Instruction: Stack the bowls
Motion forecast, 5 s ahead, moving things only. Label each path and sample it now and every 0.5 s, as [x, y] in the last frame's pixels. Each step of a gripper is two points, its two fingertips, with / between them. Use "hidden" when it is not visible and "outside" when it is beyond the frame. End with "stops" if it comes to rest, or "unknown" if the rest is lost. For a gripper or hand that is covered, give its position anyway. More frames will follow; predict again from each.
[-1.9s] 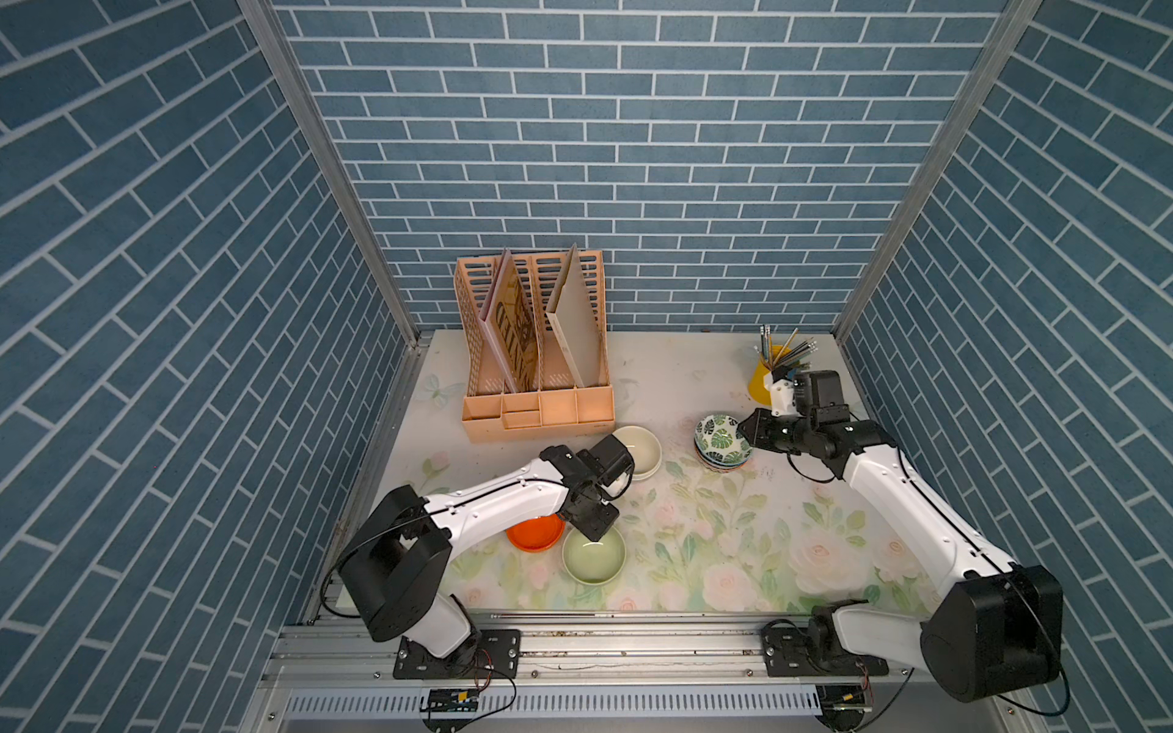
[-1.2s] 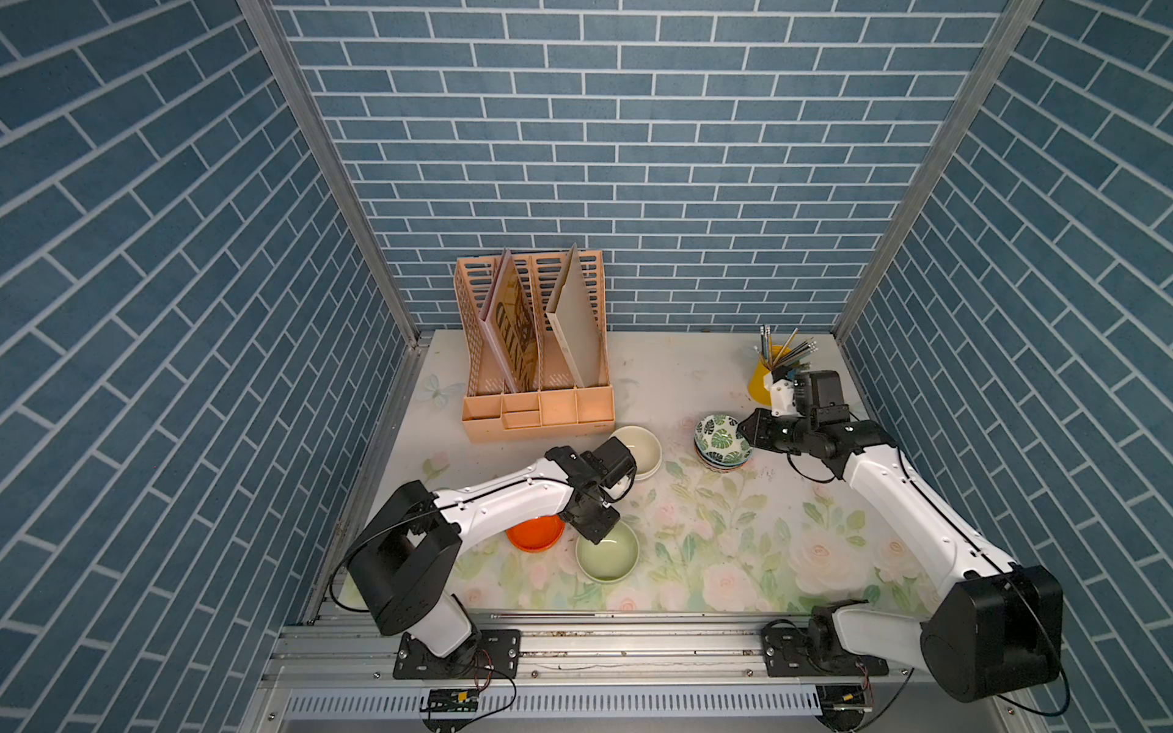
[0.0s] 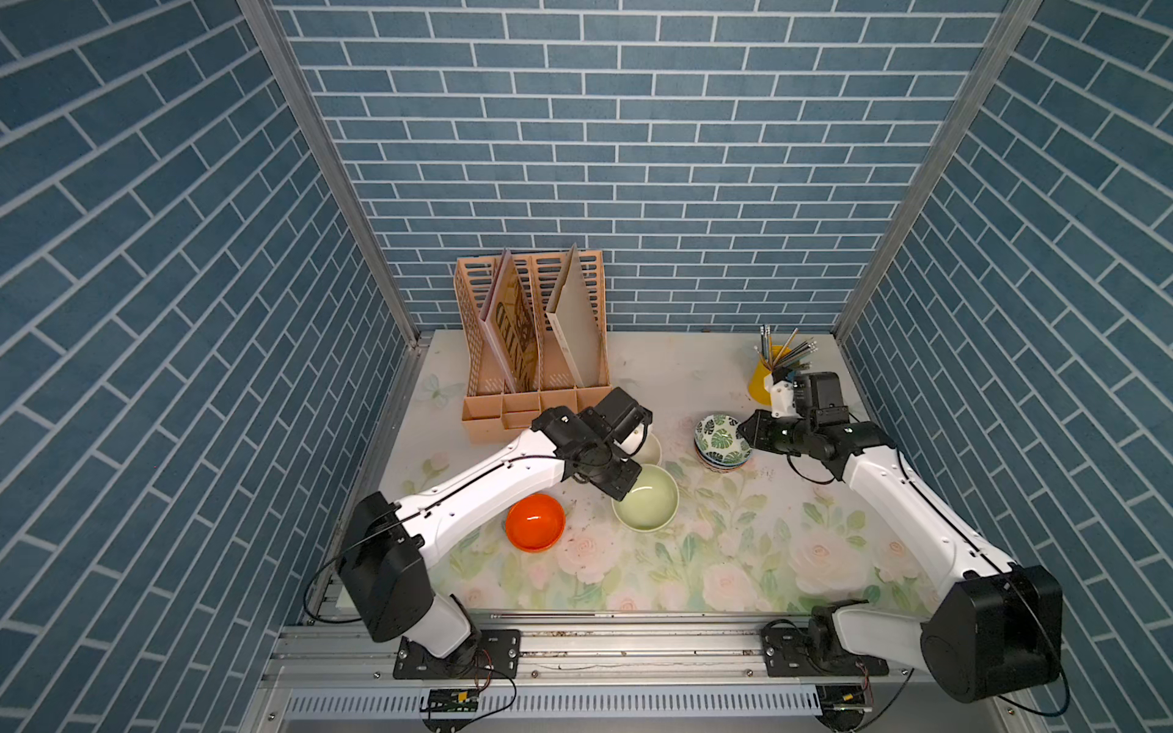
light green bowl: [645, 497] [636, 453] stops
robot's left gripper: [621, 479]/[624, 481] [615, 434]/[619, 436] [605, 426]/[609, 428] [608, 428]/[612, 430] [607, 435]/[610, 436] stops

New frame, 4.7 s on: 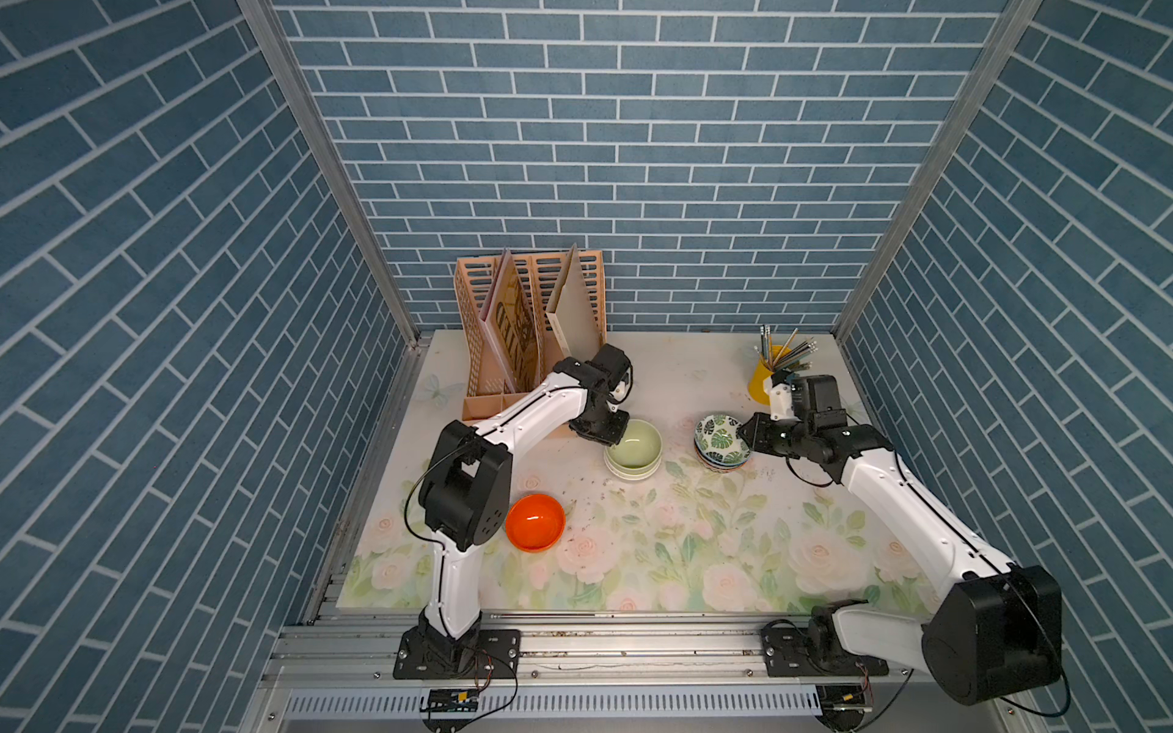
robot's left gripper: [605, 438]/[613, 441] [605, 436]/[613, 438] [608, 436]/[611, 437] [607, 435]/[610, 436] [605, 435]/[614, 438] [600, 422]/[618, 428] [533, 472]/[555, 473] [502, 510]/[524, 506] [500, 523]/[515, 520] [509, 526]/[517, 524] [515, 525]/[519, 524]

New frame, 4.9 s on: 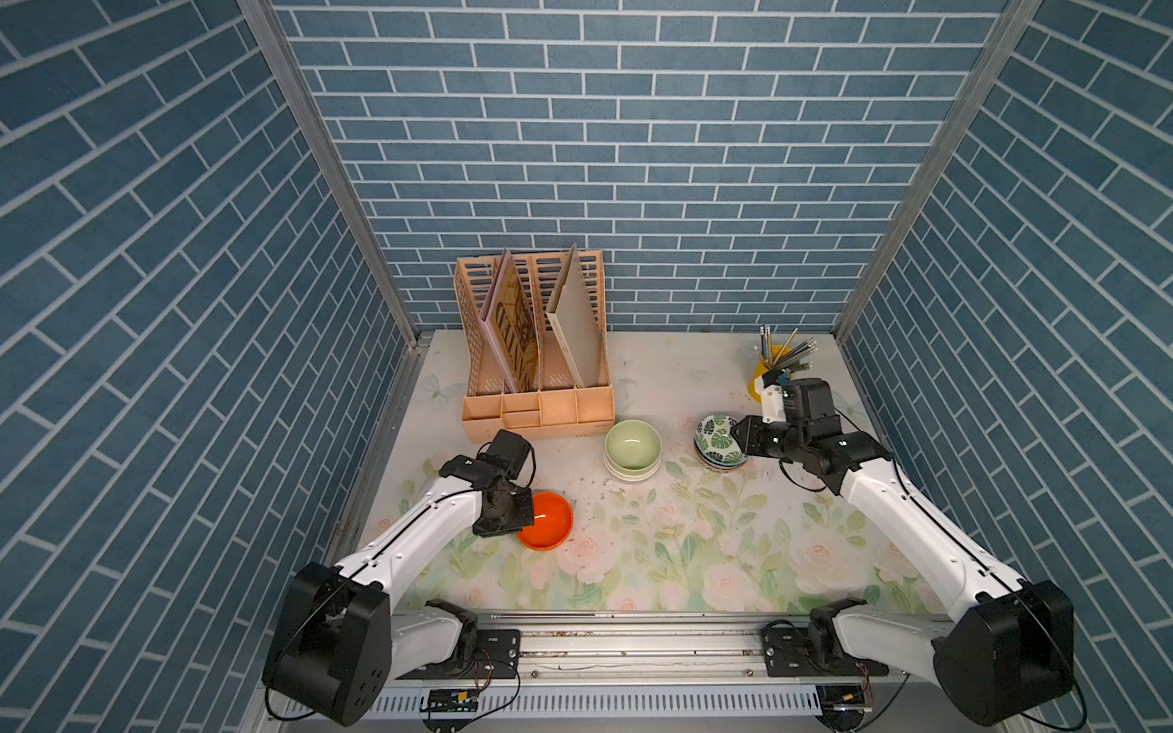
orange bowl: [543, 520] [548, 519] [555, 493] [563, 456] [584, 444] [605, 434] [619, 432] [630, 436] stops
robot's left gripper: [514, 525]/[518, 525] [519, 524]/[523, 523] [526, 495]/[529, 494] [533, 456]/[537, 456] [564, 436]/[568, 436] [576, 429]/[580, 429] [592, 428]/[596, 428] [603, 430]/[607, 430] stops

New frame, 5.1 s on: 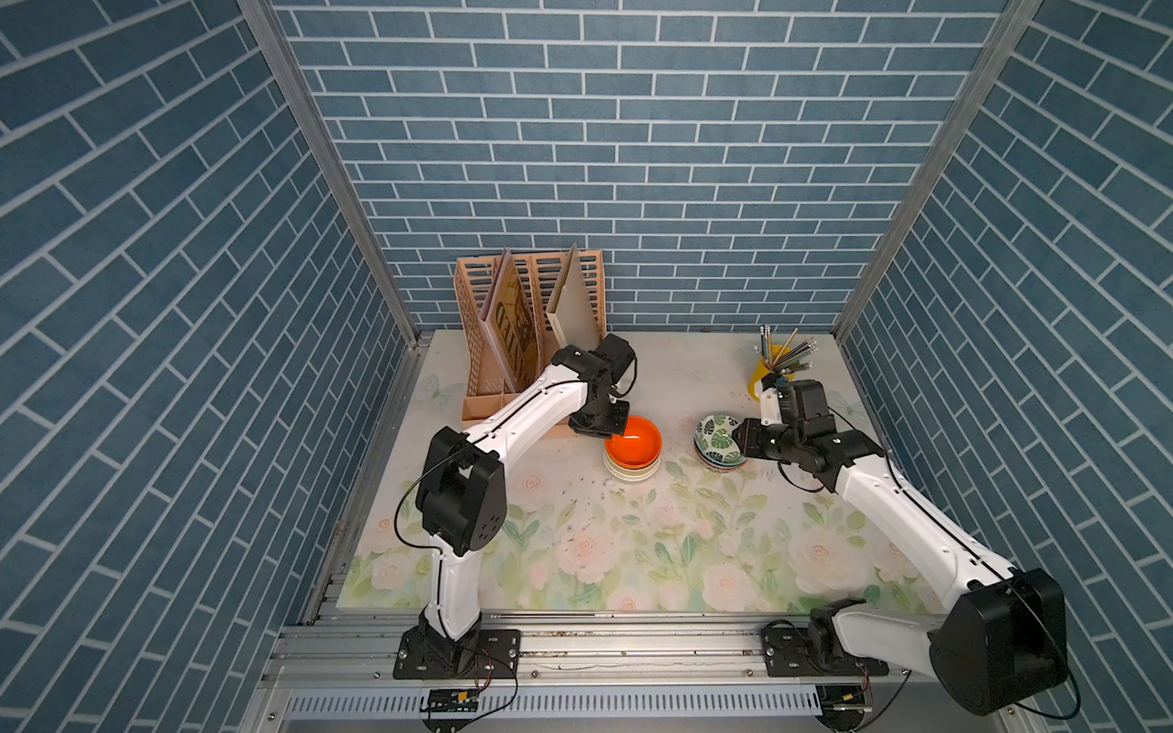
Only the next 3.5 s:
robot's left gripper: [606, 435]/[609, 435] [605, 434]/[611, 435] [601, 434]/[611, 435] [603, 433]/[607, 434] [602, 433]/[607, 433] [517, 396]/[564, 390] [460, 441]/[510, 429] [436, 450]/[484, 439]
robot's right gripper: [733, 435]/[741, 436] [733, 435]/[741, 436] [733, 435]/[742, 437] [733, 436]/[741, 437] [733, 435]/[741, 437] [739, 428]/[771, 432] [771, 435]/[821, 443] [793, 443]/[842, 455]

